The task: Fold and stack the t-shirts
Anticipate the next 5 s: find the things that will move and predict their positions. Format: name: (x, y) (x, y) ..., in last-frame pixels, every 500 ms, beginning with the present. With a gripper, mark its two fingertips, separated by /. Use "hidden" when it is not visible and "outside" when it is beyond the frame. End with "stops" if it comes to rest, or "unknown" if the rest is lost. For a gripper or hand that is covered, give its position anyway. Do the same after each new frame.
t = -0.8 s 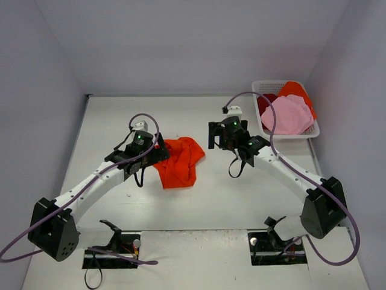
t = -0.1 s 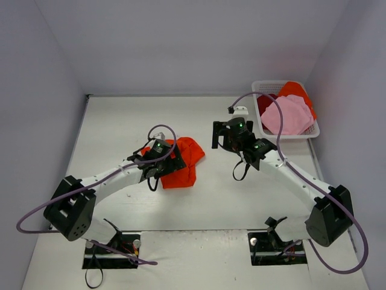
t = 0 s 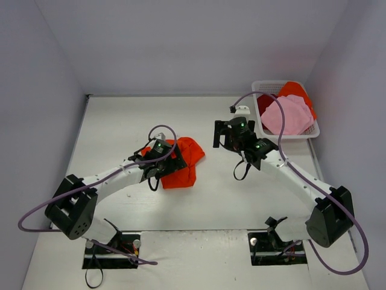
orange t-shirt: (176, 160) (176, 160) (176, 160) (176, 160) (176, 160) (176, 160) (176, 160) (174, 161) (171, 158) (163, 150) (147, 141)
robot's left gripper: (170, 172)/(186, 165) (173, 174)/(188, 167) (159, 170)/(175, 162) (155, 175)/(171, 167) (158, 172)/(173, 164) (164, 167)/(178, 159) (166, 168)/(173, 163) (167, 170)/(167, 170) (163, 168)/(163, 167) (155, 157)/(156, 156) (139, 148)/(139, 148)
robot's right gripper: (216, 139)/(237, 139) (218, 139)/(239, 139) (219, 146)/(240, 147) (217, 151)/(238, 151) (208, 159)/(227, 158) (190, 167)/(209, 164) (183, 168)/(202, 165) (180, 169)/(199, 166) (187, 169)/(206, 166) (202, 159)/(223, 158) (211, 165)/(232, 164)

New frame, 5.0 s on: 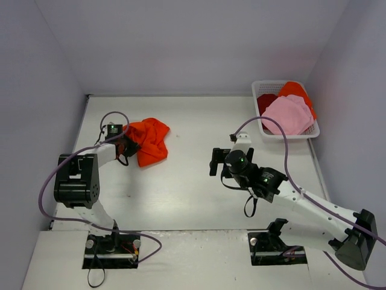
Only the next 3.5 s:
orange t-shirt: (145, 140) (132, 129) (122, 122) (113, 117) (108, 113) stops
robot's left gripper: (139, 148)/(139, 148) (128, 138)/(128, 138) (119, 129)/(120, 129) (107, 128)/(107, 127) (107, 121)/(107, 121) (113, 127)/(114, 115) (122, 122)/(126, 108) (138, 145)/(148, 134)
robot's right gripper: (211, 165)/(232, 164) (212, 168)/(234, 167) (216, 169)/(238, 168) (218, 169)/(239, 169) (218, 170)/(240, 170) (216, 172)/(237, 171) (217, 171)/(238, 171) (208, 165)/(231, 164)

